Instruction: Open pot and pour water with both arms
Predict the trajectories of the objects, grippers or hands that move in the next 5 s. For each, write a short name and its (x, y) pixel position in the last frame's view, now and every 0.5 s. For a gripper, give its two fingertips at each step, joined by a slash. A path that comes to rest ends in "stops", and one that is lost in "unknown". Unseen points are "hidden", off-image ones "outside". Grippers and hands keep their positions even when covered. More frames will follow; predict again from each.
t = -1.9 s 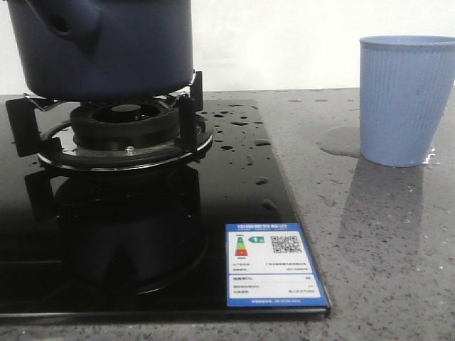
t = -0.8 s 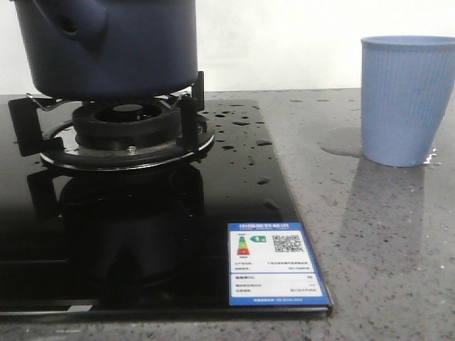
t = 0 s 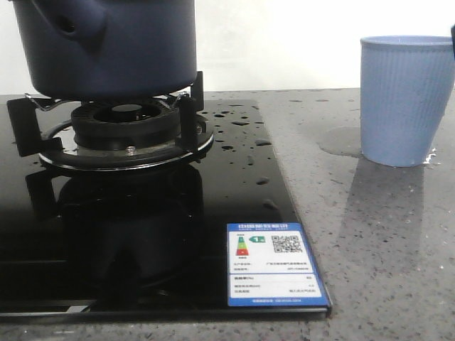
right gripper: outside (392, 87)/(448, 81) (375, 82)/(433, 78) (357, 85)/(415, 80) (353, 88)/(405, 81) outside outside outside outside outside outside

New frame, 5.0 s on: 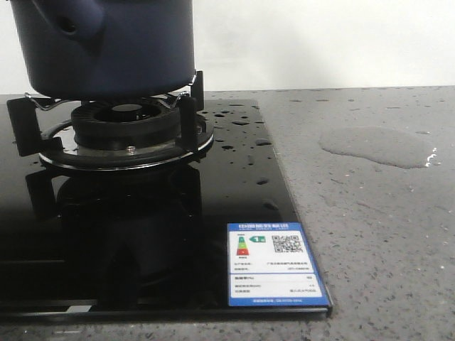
light blue ribbed cup: hidden hidden hidden (415, 28) (415, 84) (409, 94) stops
right gripper: outside outside outside outside (370, 56)/(424, 54) (369, 26)/(427, 28) outside outside outside outside outside

